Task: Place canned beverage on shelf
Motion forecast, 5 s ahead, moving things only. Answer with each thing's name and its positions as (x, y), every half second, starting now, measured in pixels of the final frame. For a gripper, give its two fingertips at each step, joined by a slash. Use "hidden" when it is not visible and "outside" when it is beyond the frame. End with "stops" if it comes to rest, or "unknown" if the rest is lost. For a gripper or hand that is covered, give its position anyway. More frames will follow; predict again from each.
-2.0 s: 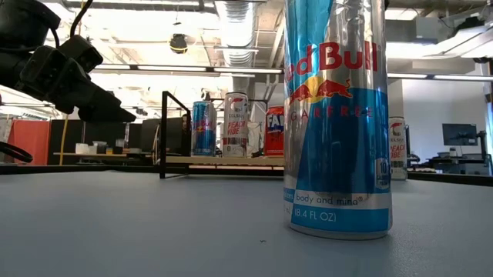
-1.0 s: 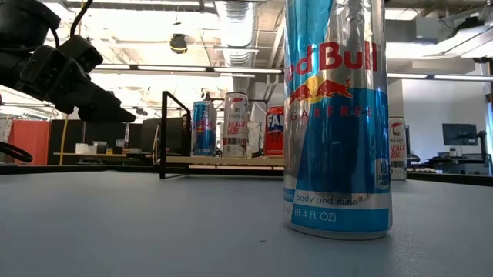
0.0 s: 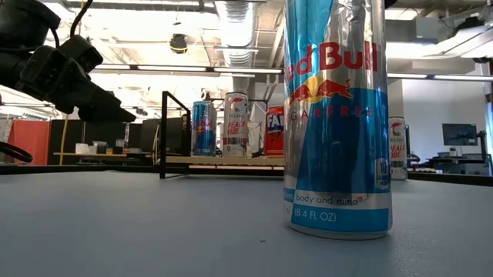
robot's right gripper: (316, 111)/(316, 111) (313, 110)/(313, 110) (312, 109)/(312, 109) (311, 109)/(311, 109) (306, 105)/(306, 105) (282, 76)/(282, 76) (285, 87)/(285, 87) (303, 109)/(303, 109) (307, 100)/(307, 100) (303, 70)/(303, 70) (308, 35)/(308, 35)

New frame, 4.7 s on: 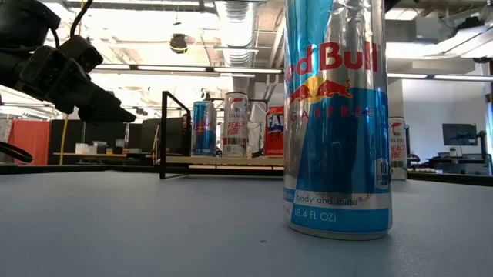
robot's left gripper: (135, 117)/(120, 104) (135, 117)/(120, 104) (135, 117)/(120, 104) (140, 105)/(132, 78) (134, 95)/(123, 55) (105, 36)/outside outside outside outside outside outside
robot's right gripper: (304, 59)/(304, 59) (312, 22)/(312, 22) outside outside outside outside outside outside outside outside outside

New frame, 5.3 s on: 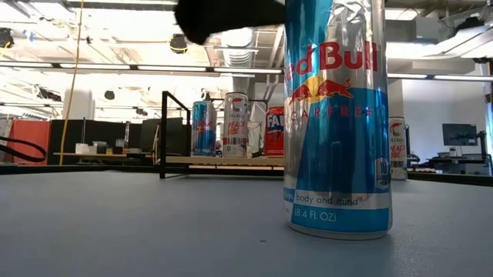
blue and silver Red Bull can: (337, 117) (340, 117) (343, 116) (346, 116) (310, 51) (233, 43) (221, 69) (212, 92) (210, 102) (206, 109) (205, 110)
robot's left gripper: (292, 6)/outside (337, 22)/outside (361, 19)/outside (367, 18)/outside outside (248, 11)/outside (234, 48)/(241, 41) (219, 68)/(227, 62) (218, 74)/(228, 69) (206, 84)/(218, 80) (207, 95)/(221, 92)
robot's right gripper: outside outside outside outside outside outside (306, 24)/(306, 24) (296, 25)/(296, 25) (292, 31)/(292, 31) stops

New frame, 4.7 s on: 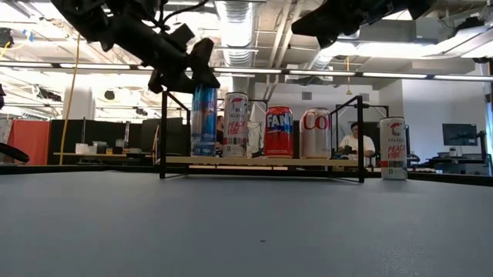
blue and silver Red Bull can: (204, 112) (206, 109) (215, 109) (226, 122) (229, 125) stops
robot's left gripper: (206, 89)/(219, 84) (207, 90)/(222, 88) (215, 80)/(230, 77) (225, 96)/(240, 92) (227, 105)/(243, 100) (228, 106)/(246, 101) (220, 83)/(237, 77) (200, 36)/(213, 28) (159, 21)/outside (137, 63)/(116, 41) (137, 77)/(118, 58)
robot's right gripper: (292, 30)/(292, 30) (293, 29)/(293, 29) (293, 29)/(293, 29) (293, 30)/(293, 30) (294, 32)/(294, 32) (294, 32)/(294, 32) (290, 34)/(290, 34) (267, 85)/(267, 85) (258, 102)/(258, 102) (254, 100)/(254, 100) (252, 106)/(252, 106)

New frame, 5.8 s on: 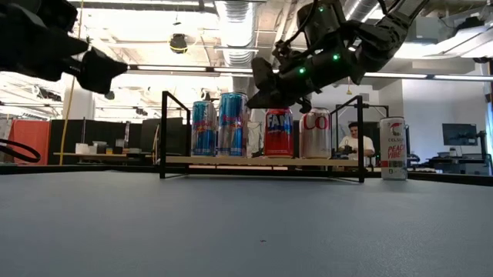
blue and silver Red Bull can: (230, 125) (230, 125) (230, 125) (230, 125) (219, 125) (216, 125) (215, 125) (207, 125) stops
robot's left gripper: (126, 67)/(89, 48) (125, 46)/(90, 27) (124, 47)/(89, 27) (125, 75)/(95, 55) (121, 93)/(90, 74) (117, 94)/(82, 73) (117, 94)/(82, 74) (116, 94)/(81, 74) (114, 93)/(76, 73) (113, 96)/(75, 77) (115, 92)/(77, 71)
robot's right gripper: (249, 106)/(249, 106) (251, 103)/(251, 103) (251, 106)/(251, 106) (247, 114)/(247, 114) (234, 111)/(234, 111) (234, 113)/(234, 113) (234, 112)/(234, 112) (222, 109)/(222, 109) (224, 112)/(224, 112) (226, 121)/(226, 121) (222, 116)/(222, 116)

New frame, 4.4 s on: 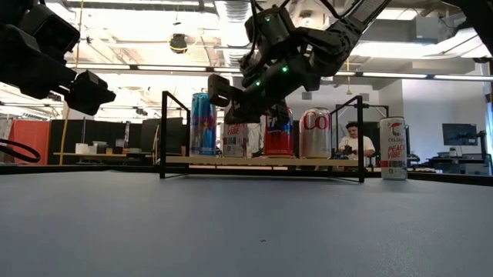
robot's left gripper: (113, 96)/(75, 77) (114, 94)/(76, 75) (115, 91)/(77, 71) (115, 89)/(77, 68) (114, 88)/(74, 66) (113, 88)/(73, 67) (113, 88)/(73, 67) (114, 88)/(73, 68) (114, 88)/(73, 68) (115, 98)/(78, 82) (111, 112)/(76, 95)
robot's right gripper: (227, 121)/(227, 121) (224, 118)/(224, 118) (217, 111)/(217, 111) (214, 107)/(214, 107) (213, 109)/(213, 109) (215, 112)/(215, 112) (216, 116)/(216, 116) (213, 106)/(213, 106) (214, 111)/(214, 111) (295, 63)/(295, 63) (372, 78)/(375, 78)

